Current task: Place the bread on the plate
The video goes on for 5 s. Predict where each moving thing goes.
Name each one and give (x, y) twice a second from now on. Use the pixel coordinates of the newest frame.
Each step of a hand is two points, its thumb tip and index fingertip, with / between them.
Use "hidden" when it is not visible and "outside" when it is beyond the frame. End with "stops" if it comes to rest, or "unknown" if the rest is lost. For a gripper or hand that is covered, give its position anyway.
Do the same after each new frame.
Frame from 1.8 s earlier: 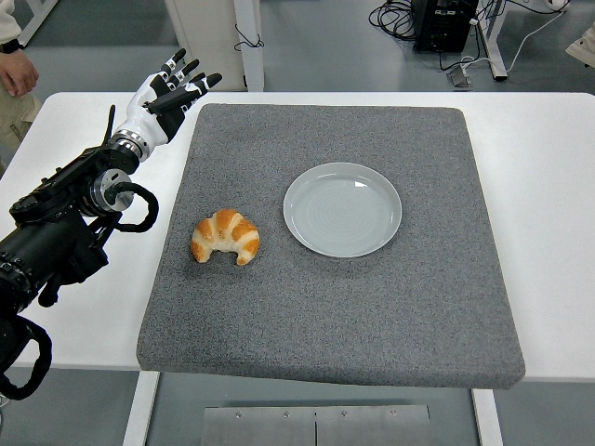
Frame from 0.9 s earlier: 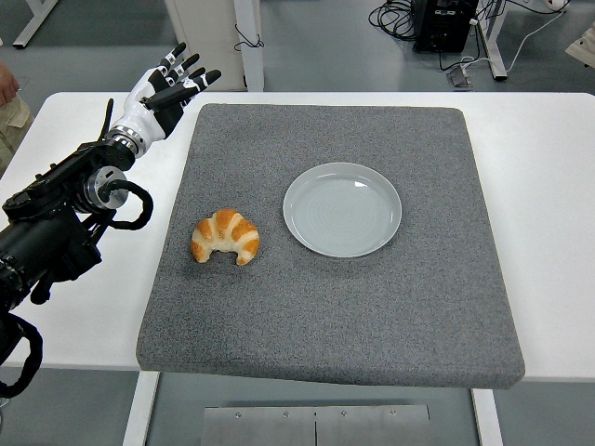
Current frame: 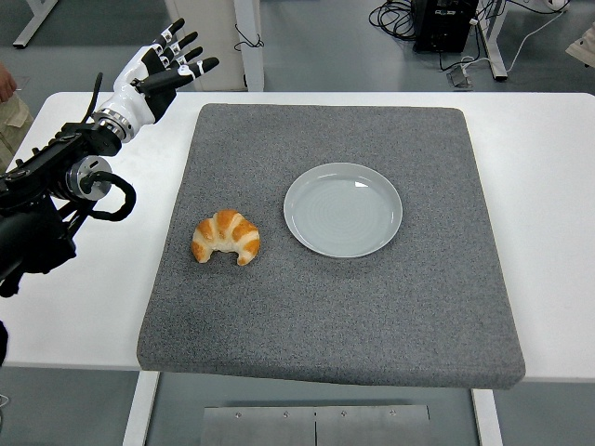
golden croissant: (225, 235) (225, 235) (225, 235) (225, 235) (225, 235) (225, 235) (225, 235) (225, 235) (225, 235) (226, 230) (227, 217)
black and white robot hand: (218, 61)/(183, 20) (223, 84)/(196, 23) (227, 116)/(209, 38) (226, 163)/(222, 80) (224, 200)/(231, 117) (229, 231)/(246, 152) (235, 252)/(249, 175) (237, 256)/(247, 180) (237, 256)/(246, 180) (237, 249)/(249, 194) (236, 234)/(250, 197)
human hand on the right: (0, 99)/(1, 101) (0, 99)/(1, 102) (0, 98)/(2, 101) (7, 96)/(13, 99) (3, 114)/(11, 116) outside outside outside outside outside outside

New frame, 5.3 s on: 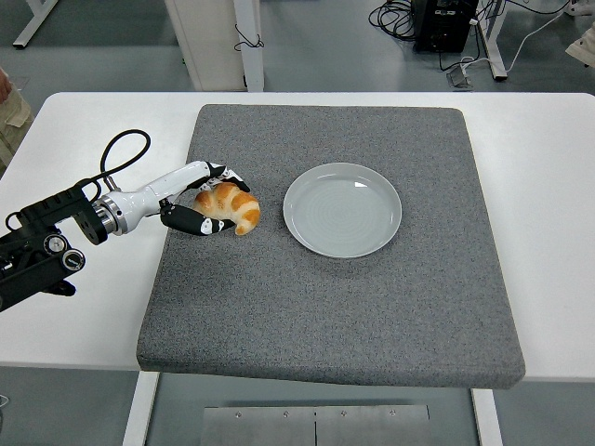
golden croissant: (227, 207) (203, 167) (185, 127) (176, 90) (179, 53) (183, 37) (234, 34) (299, 47) (358, 79) (388, 120) (364, 163)
black and white robot hand: (234, 223)/(249, 190) (212, 183)/(226, 149) (196, 145)/(210, 109) (187, 109)/(201, 71) (189, 74)/(206, 33) (194, 59)/(211, 16) (244, 55)/(263, 13) (307, 69)/(330, 29) (363, 99)/(390, 63) (391, 138)/(419, 106) (368, 179)/(391, 150)
human hand on the right: (0, 100)/(0, 103) (0, 98)/(3, 100) (0, 96)/(2, 99) (0, 94)/(2, 97) outside (0, 96)/(3, 98) outside outside outside (0, 101)/(4, 104) (8, 100)/(15, 104)

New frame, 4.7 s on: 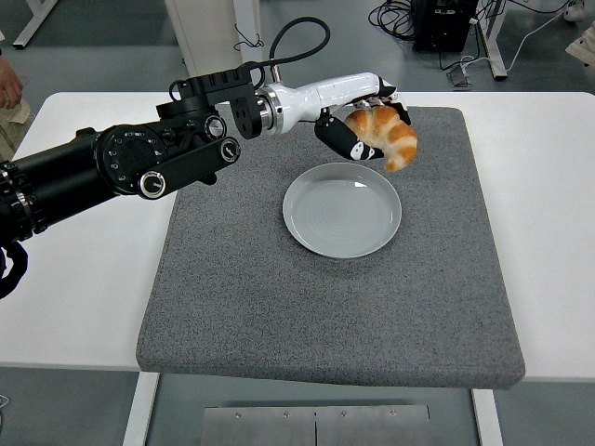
golden croissant: (380, 137) (355, 177) (352, 200) (347, 206) (345, 209) (342, 204) (338, 200) stops
black and white robot hand: (383, 153)/(410, 124) (360, 193)/(380, 165) (357, 214)/(377, 188) (351, 221)/(372, 196) (349, 224)/(370, 198) (349, 207)/(375, 155) (343, 175)/(371, 94) (312, 89)/(320, 7) (276, 14)/(252, 0) (239, 27)/(206, 0) (226, 46)/(189, 14)
human hand on the right: (1, 105)/(9, 109) (11, 97)/(19, 102) (19, 93)/(25, 98) (29, 91)/(34, 97) (32, 92)/(38, 97) (33, 93)/(39, 99) (38, 92)/(44, 98) (56, 80)/(63, 85) outside (119, 52)/(125, 56) outside
human hand on the left: outside outside outside outside outside outside outside outside outside (16, 45)/(17, 51) (27, 59)/(25, 65)

